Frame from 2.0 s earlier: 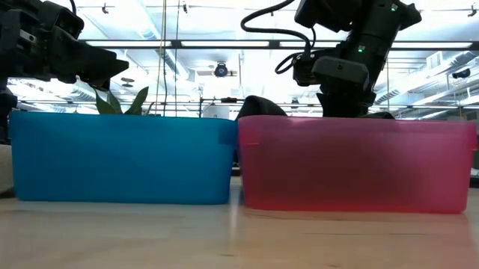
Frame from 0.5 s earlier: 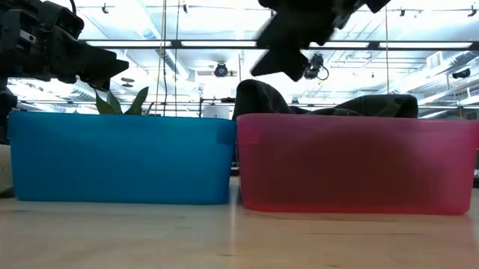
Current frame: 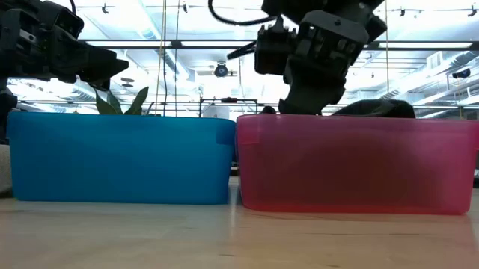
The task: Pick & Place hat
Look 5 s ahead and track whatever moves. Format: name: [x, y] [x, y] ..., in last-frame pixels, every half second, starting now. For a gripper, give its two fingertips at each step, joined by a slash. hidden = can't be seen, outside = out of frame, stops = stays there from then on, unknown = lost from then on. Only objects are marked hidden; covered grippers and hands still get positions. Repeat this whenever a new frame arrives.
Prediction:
pink plastic bin: [358, 164] [365, 164] stops
robot's right gripper: [286, 147]/[282, 158] [297, 98]/[291, 120] [345, 74]/[343, 92] [358, 120]/[366, 130] [363, 148]/[372, 156] [347, 92]/[353, 108] [306, 50]/[313, 77] [269, 29]/[271, 51] outside outside outside

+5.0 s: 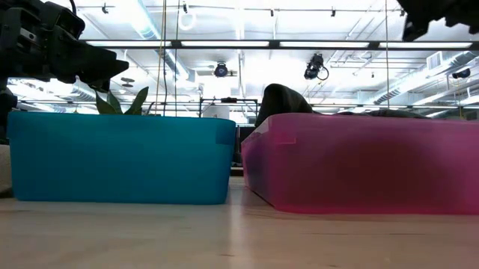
robot's left gripper: [126, 64]/[116, 57] [126, 64]/[116, 57] [126, 64]/[116, 57] [126, 66]/[116, 55] [125, 67]/[116, 54] [129, 45]/[121, 31] outside outside outside [4, 23]/outside outside
robot's right gripper: outside outside/[398, 15] [411, 58]/[388, 69] [410, 67]/[387, 77] stops

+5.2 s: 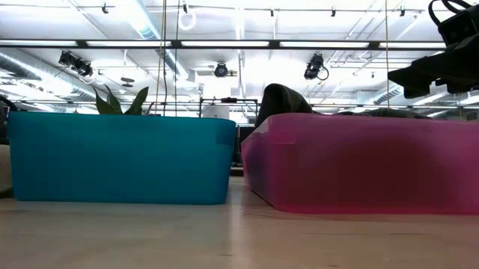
beige hat: [4, 170] [4, 169] [22, 64] [93, 48] [143, 102] [149, 137] [147, 148] [144, 154] [142, 157] stops
robot's left gripper: outside outside outside [109, 53]/[109, 53] [152, 91]/[152, 91] [149, 116]/[150, 117] [149, 110]/[151, 115] [142, 82]/[147, 92] [143, 87]/[149, 97] [108, 111]/[115, 120] [118, 119]/[127, 124]

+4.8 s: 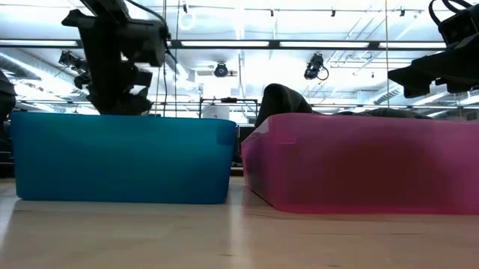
beige hat: [142, 157] [142, 157] [141, 158] [141, 156] [153, 123] [151, 122] [145, 131] [141, 153] [148, 155] stops
blue plastic bin: [124, 158] [124, 158] [124, 158] [124, 158] [124, 158] [124, 158] [124, 158] [128, 159] [140, 159] [135, 158] [135, 158]
robot's left gripper: [113, 119]/[122, 124] [118, 131]/[128, 136] [114, 148]/[123, 152] [125, 140]/[126, 140] [148, 89]/[148, 89] [153, 58]/[153, 58] [165, 97]/[164, 97] [168, 144]/[167, 144] [175, 142]/[173, 143] [198, 97]/[197, 95] [216, 64]/[211, 58]

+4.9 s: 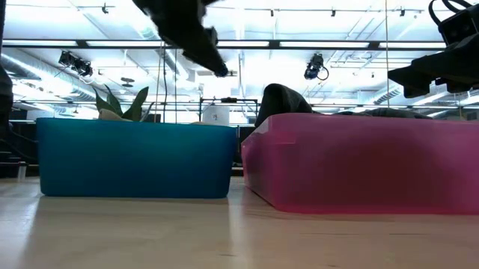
robot's left gripper: [218, 72]/[214, 67] [193, 54]/[189, 50] [158, 46]/[153, 41] [135, 28]/[128, 22] [130, 35]/[124, 29] [116, 46]/[101, 40] [118, 58]/[104, 53] stops

